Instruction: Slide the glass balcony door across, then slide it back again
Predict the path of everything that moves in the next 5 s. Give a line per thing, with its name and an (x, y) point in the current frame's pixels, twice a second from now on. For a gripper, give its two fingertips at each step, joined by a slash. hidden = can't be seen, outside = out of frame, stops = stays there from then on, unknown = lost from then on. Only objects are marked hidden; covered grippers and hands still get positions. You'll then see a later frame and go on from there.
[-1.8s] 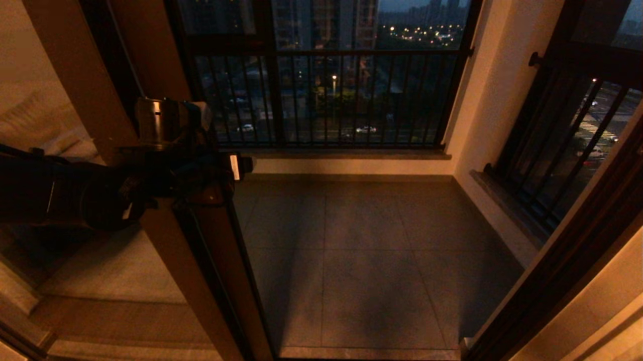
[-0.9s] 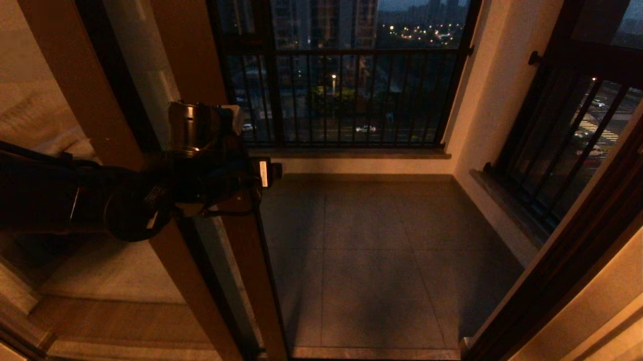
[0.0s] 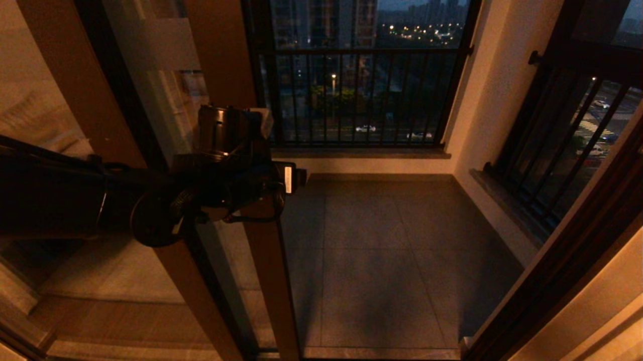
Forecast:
sliding glass door: (203, 165) (210, 165) (220, 165) (229, 165) (236, 165) (243, 165) (249, 165) (254, 165) stops
left gripper: (256, 157)/(256, 165) (267, 157)/(267, 165) (283, 159)/(283, 167) (299, 159)/(299, 167) (311, 160)/(311, 168) (321, 160)/(321, 168) (332, 163)/(332, 171) (343, 166)/(342, 174) (331, 166)/(330, 174) (324, 163)/(323, 171) (326, 158)/(325, 166)

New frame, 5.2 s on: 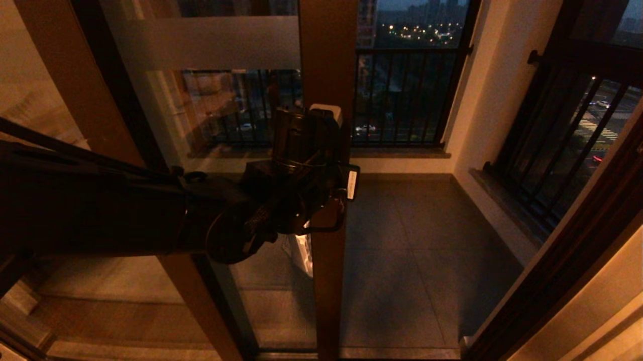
left gripper: (325, 156)/(325, 164) (317, 155)/(316, 163) (318, 155)/(318, 163) (319, 154)/(318, 162) (322, 154)/(321, 162) (325, 154)/(324, 162) (328, 154)/(327, 162) (326, 155)/(325, 163) (330, 155)/(329, 163) (333, 155)/(332, 163) (343, 157)/(342, 165)

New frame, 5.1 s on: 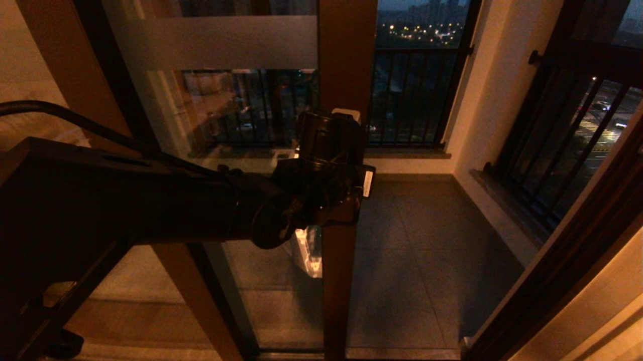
left gripper: (345, 157)/(344, 165) (354, 160)/(353, 168) (356, 156)/(355, 164) (354, 155)/(353, 163) (319, 141)/(317, 151) (191, 122)/(191, 136) outside outside outside outside outside

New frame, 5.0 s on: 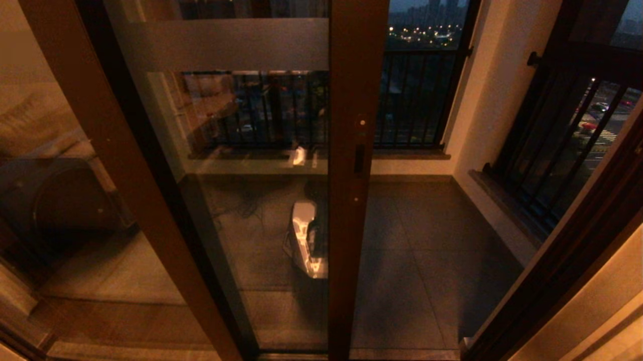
right gripper: outside outside outside (407, 184)/(407, 191) (388, 175)/(388, 182) (368, 167)/(368, 173) (357, 161)/(357, 167) (357, 160)/(357, 166) stops

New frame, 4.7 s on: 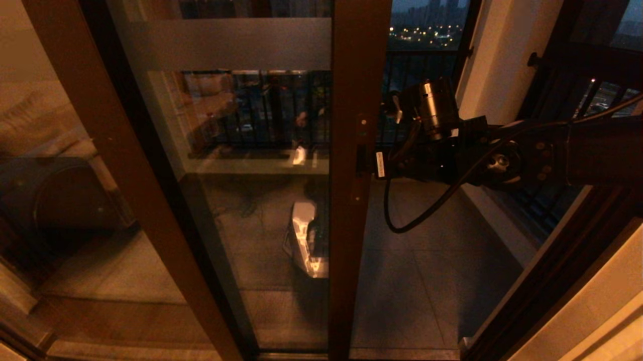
sliding glass door: (270, 165) (273, 165) (279, 165) (284, 165) (288, 165) (291, 165) (295, 165) (299, 165) (303, 165) (308, 165) (313, 165)
right gripper: (360, 159)/(360, 165) (363, 159)/(363, 165) (373, 158)/(373, 164) (384, 156)/(384, 162) (390, 156)/(390, 162) (394, 157)/(394, 163) (401, 157)/(401, 163) (408, 157)/(408, 163) (414, 157)/(414, 163) (422, 156)/(422, 162) (431, 156)/(431, 162)

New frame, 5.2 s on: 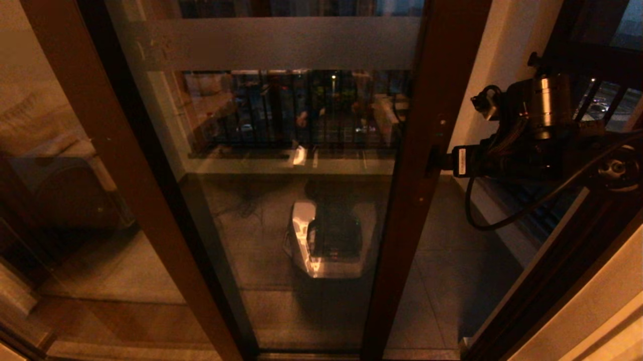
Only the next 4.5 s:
sliding glass door: (315, 165) (318, 165) (321, 165) (324, 165) (331, 165) (337, 165) (343, 165) (347, 165) (352, 165) (360, 165)
right gripper: (435, 156)/(435, 162) (440, 158)/(440, 164) (445, 159)/(445, 165) (450, 159)/(450, 165) (460, 160)/(460, 166) (472, 161)/(472, 167) (482, 161)/(482, 167) (488, 161)/(488, 167) (496, 161)/(496, 167) (508, 163)/(508, 169)

